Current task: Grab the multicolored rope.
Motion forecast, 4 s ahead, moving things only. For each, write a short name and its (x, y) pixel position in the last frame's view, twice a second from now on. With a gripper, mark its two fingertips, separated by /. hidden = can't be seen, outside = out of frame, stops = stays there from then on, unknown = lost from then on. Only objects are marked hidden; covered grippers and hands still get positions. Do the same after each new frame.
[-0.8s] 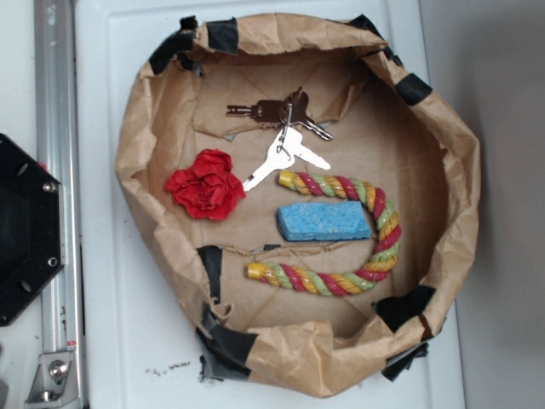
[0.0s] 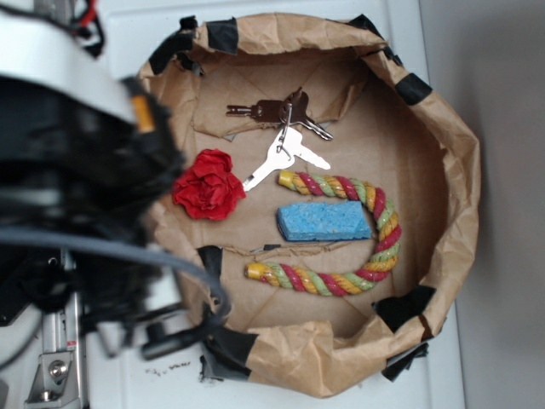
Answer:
multicolored rope: (330, 235) (330, 235) (330, 235) (330, 235) (330, 235) (333, 234) (339, 226) (349, 209) (352, 204)
blue sponge: (324, 222) (324, 222) (324, 222) hidden (324, 222) hidden hidden (350, 184) (354, 178)
brown paper bag with black tape: (298, 203) (298, 203) (298, 203) (298, 203) (298, 200) (303, 200) (308, 200) stops
robot's right gripper: (122, 178)/(151, 302) (267, 173)/(330, 247) (270, 177)/(335, 251) (301, 238)/(379, 278) (306, 275)/(384, 308) (339, 278)/(404, 322) (362, 256)/(406, 295) (386, 236)/(411, 258) (355, 201)/(373, 230)

